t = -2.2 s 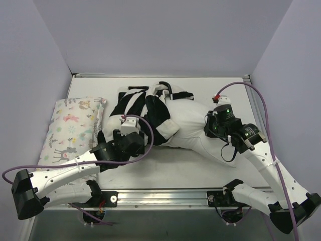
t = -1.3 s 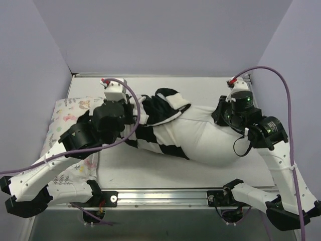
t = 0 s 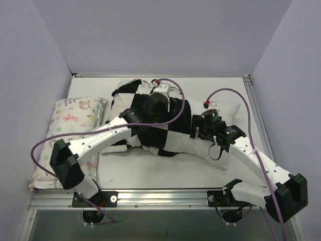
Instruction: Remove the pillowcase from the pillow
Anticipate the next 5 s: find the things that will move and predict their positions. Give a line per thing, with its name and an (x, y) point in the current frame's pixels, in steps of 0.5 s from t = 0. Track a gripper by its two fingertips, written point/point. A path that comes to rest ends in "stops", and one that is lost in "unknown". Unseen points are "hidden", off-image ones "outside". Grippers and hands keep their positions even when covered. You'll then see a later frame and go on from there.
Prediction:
white pillow: (177, 126) (177, 125) (177, 122) (179, 123) (183, 126) (184, 126) (182, 127) (187, 132) (190, 132) (191, 125) (191, 124)
black and white checkered pillowcase: (148, 119) (142, 117) (129, 118) (131, 119) (134, 119) (136, 117) (138, 116) (142, 115) (137, 121) (138, 122) (143, 122)
robot's left gripper: (160, 113)/(175, 116) (155, 113)/(155, 113) (118, 117)/(118, 117) (126, 120)/(126, 120) (130, 118)/(130, 118) (132, 121)/(146, 122) (136, 138)/(144, 138) (117, 121)/(117, 121) (134, 118)/(134, 118) (142, 97)/(142, 97) (150, 95)/(150, 95)
robot's right gripper: (191, 132)/(205, 133) (199, 126)/(201, 126) (205, 123)/(207, 124) (175, 137)/(194, 129) (169, 142)/(186, 132) (174, 131)/(176, 130) (176, 128)/(178, 128) (190, 122)/(192, 122) (198, 116)/(200, 116) (179, 98)/(196, 99) (179, 116)/(199, 112)

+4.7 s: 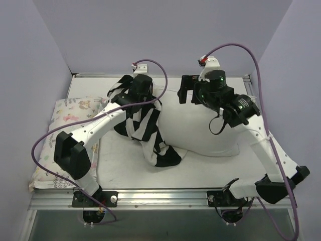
white pillow: (191, 125) (192, 123) (190, 117) (190, 115) (190, 125) (186, 132) (190, 133) (196, 132) (199, 132) stops
black and white checkered pillowcase: (142, 122) (143, 122) (145, 112) (143, 108) (147, 108) (140, 117) (145, 120) (151, 120) (149, 118) (146, 117) (142, 117)
robot's left gripper: (148, 95)/(148, 95) (152, 96)/(153, 96) (139, 99)/(153, 99) (133, 130)/(148, 130) (126, 117)/(126, 117) (108, 118)/(108, 118) (126, 120)/(126, 120) (128, 119)/(142, 118) (151, 122)/(165, 125) (140, 116)/(140, 116) (120, 112)/(120, 112)
robot's right gripper: (178, 93)/(199, 91) (172, 128)/(190, 124) (179, 113)/(181, 113) (177, 112)/(178, 112) (185, 112)/(187, 112) (204, 109)/(206, 110) (166, 135)/(184, 127) (171, 132)/(189, 128) (171, 132)/(188, 128) (169, 132)/(187, 126) (172, 132)/(182, 128)

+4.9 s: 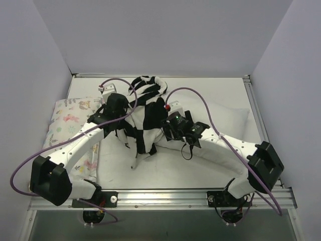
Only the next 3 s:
white pillow: (200, 130) (200, 126) (204, 126) (214, 126) (206, 126) (199, 131) (198, 132)
black and white checkered pillowcase: (142, 116) (141, 119) (139, 121) (137, 121) (141, 124) stops
robot's left gripper: (121, 112)/(121, 112) (113, 111)/(113, 111) (107, 112)/(107, 112) (116, 116)/(116, 116) (122, 129)/(127, 127) (118, 122)/(131, 119) (125, 130)/(139, 132)
robot's right gripper: (170, 133)/(185, 127) (193, 120)/(195, 120) (218, 124)/(219, 124) (222, 115)/(223, 116) (198, 99)/(200, 99) (177, 109)/(192, 111) (198, 125)/(215, 127)

